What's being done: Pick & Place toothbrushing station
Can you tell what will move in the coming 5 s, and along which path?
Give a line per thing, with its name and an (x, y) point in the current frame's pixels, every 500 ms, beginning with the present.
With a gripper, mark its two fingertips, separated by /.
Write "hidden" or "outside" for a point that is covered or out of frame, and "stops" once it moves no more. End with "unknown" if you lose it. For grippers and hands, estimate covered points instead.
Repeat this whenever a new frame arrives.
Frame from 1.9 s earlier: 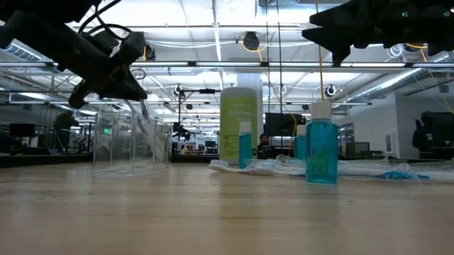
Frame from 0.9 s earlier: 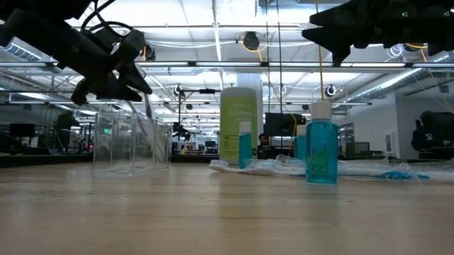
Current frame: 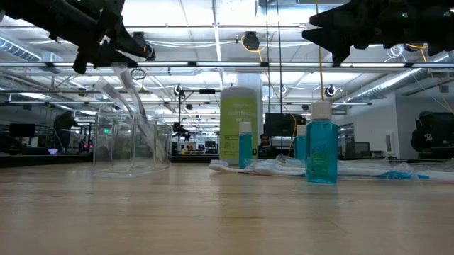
white toothbrush with dark purple grip: (333, 163) (333, 163) (333, 163) (333, 163) (333, 163) (333, 163) (333, 163) (333, 162) (310, 116) (282, 58) (270, 32)
robot's left gripper: (139, 65)/(147, 56) (135, 57)/(133, 45) (135, 91)/(139, 88) (134, 93)/(140, 91) (147, 73)/(152, 69) (157, 26)/(160, 17) (157, 29)/(160, 20) (157, 30)/(160, 21) (157, 30)/(160, 22) (172, 36)/(176, 24) (212, 30)/(217, 9)
robot's right gripper: (309, 20)/(303, 33) (309, 23)/(303, 34) (308, 24)/(302, 36) (308, 24)/(302, 36) (309, 33)/(303, 44) (304, 131)/(304, 131) (322, 178)/(322, 174) (327, 180)/(327, 179) (307, 134)/(307, 134) (274, 38)/(274, 38) (266, 22)/(266, 22)

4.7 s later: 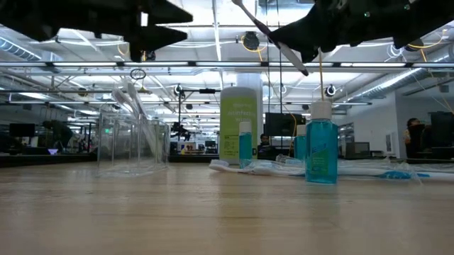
white toothbrush with dark purple grip: (270, 35) (269, 30) (269, 26) (249, 27) (200, 35) (166, 61) (149, 87) (142, 94) (148, 111) (152, 122) (152, 121)
robot's left gripper: (189, 34)/(193, 17) (237, 13)/outside (260, 0)/outside outside (210, 2)/(210, 2) (156, 61)/(156, 61) (152, 51)/(152, 51) (142, 70)/(142, 70) (152, 100)/(153, 100) (156, 109)/(158, 108) (159, 104)/(161, 103)
robot's right gripper: (270, 36)/(269, 37) (266, 22)/(266, 22) (267, 23)/(267, 23) (267, 22)/(266, 24) (291, 46)/(288, 50) (300, 52)/(299, 55) stops

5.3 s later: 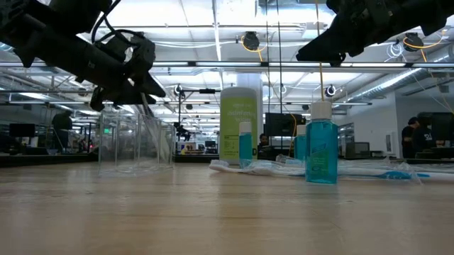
wrapped purple and white toothbrush: (258, 170) (258, 170) (259, 170) (259, 171) (259, 170) (257, 170) (258, 154) (242, 144) (216, 168) (210, 176) (210, 176)
small blue mouthwash bottle: (245, 146) (245, 146) (241, 146) (234, 146) (228, 152) (223, 164) stops
small blue mouthwash bottle: (321, 144) (321, 144) (321, 144) (321, 144) (321, 144) (321, 144) (324, 144) (328, 144) (330, 144) (348, 156) (365, 163)
robot's left gripper: (157, 101)/(166, 95) (154, 74)/(168, 60) (148, 52)/(160, 34) (149, 56)/(161, 39) (148, 59)/(160, 43) (148, 59)/(160, 44) (148, 62)/(160, 46) (152, 62)/(162, 45) (168, 68)/(178, 53) stops
robot's right gripper: (300, 53)/(298, 56) (300, 53)/(299, 57) (263, 81)/(261, 85) (224, 152)/(225, 149) (233, 172)/(234, 167) (247, 180)/(247, 179) (246, 159)/(246, 159) (234, 90)/(234, 90) (226, 59)/(226, 59) (241, 139)/(227, 136) (239, 187)/(225, 180)

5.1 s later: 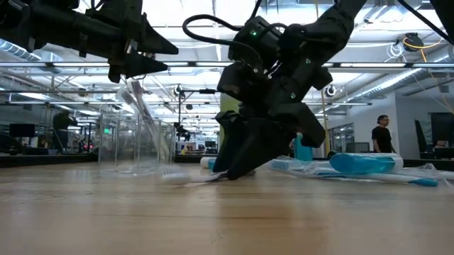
wrapped purple and white toothbrush: (210, 176) (207, 174) (268, 109) (266, 79) (265, 49) (264, 32) (265, 29) (261, 25) (246, 25) (204, 54) (162, 83)
small blue mouthwash bottle: (366, 163) (370, 163) (376, 161) stops
robot's left gripper: (169, 66)/(178, 51) (169, 66)/(178, 51) (169, 66)/(178, 50) (178, 50)/(184, 33) (240, 35)/(247, 17) (253, 15)/outside (253, 17)/(261, 1) (259, 1)/(259, 1) outside (174, 41)/(174, 41) (152, 62)/(153, 62)
robot's right gripper: (245, 198)/(232, 191) (257, 206)/(256, 205) (260, 102)/(259, 102) (265, 41)/(264, 42) (265, 41)/(265, 41) (265, 39)/(264, 39) (265, 30)/(264, 31) (265, 31)/(264, 32) (268, 45)/(265, 54) (292, 48)/(286, 62) (295, 54)/(289, 67)

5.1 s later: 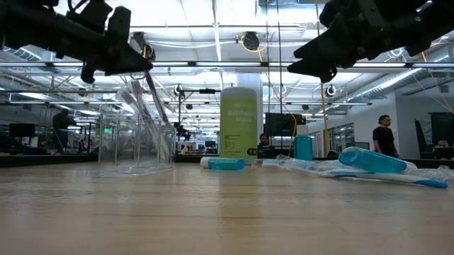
wrapped purple and white toothbrush: (153, 89) (148, 98) (155, 119) (157, 122) (158, 113) (148, 116) (147, 117) (147, 117) (151, 118) stops
robot's left gripper: (152, 67)/(152, 67) (150, 83)/(150, 82) (158, 104)/(158, 104) (158, 106)/(162, 103) (165, 81)/(176, 66) (159, 51)/(167, 33) (157, 51)/(167, 33) (146, 61)/(147, 39) (133, 90)/(147, 82) (143, 51)/(155, 37) (143, 48)/(155, 34)
robot's right gripper: (294, 54)/(289, 67) (293, 53)/(288, 66) (293, 53)/(288, 66) (293, 53)/(288, 66) (300, 78)/(299, 83) (314, 126)/(317, 125) (315, 142)/(318, 142) (312, 142)/(315, 142) (311, 141)/(315, 141) (313, 144)/(316, 143) (305, 148)/(309, 148)

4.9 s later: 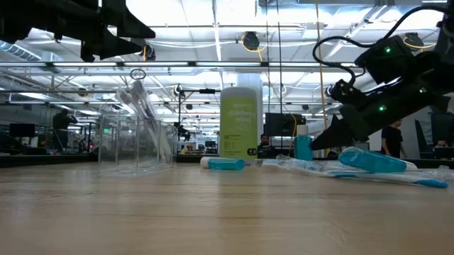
small blue mouthwash bottle: (303, 146) (303, 146) (296, 136) (284, 119) (273, 102) (272, 100) (273, 100) (270, 95) (216, 61) (170, 65) (150, 106)
robot's left gripper: (143, 48)/(155, 34) (143, 48)/(155, 34) (143, 49)/(155, 34) (161, 48)/(170, 28) (222, 64)/(232, 49) (260, 77)/(273, 65) (270, 84)/(282, 72) (273, 83)/(277, 78) (225, 29)/(228, 24) (158, 59)/(163, 57) (143, 99)/(148, 97)
robot's right gripper: (308, 147)/(311, 148) (293, 160)/(298, 158) (295, 160)/(298, 158) (278, 130)/(278, 132) (263, 116)/(262, 118) (265, 114)/(263, 116) (266, 116)/(264, 118) (266, 116)/(264, 119) (273, 119)/(269, 124) (284, 104)/(279, 111) (284, 105)/(280, 111)

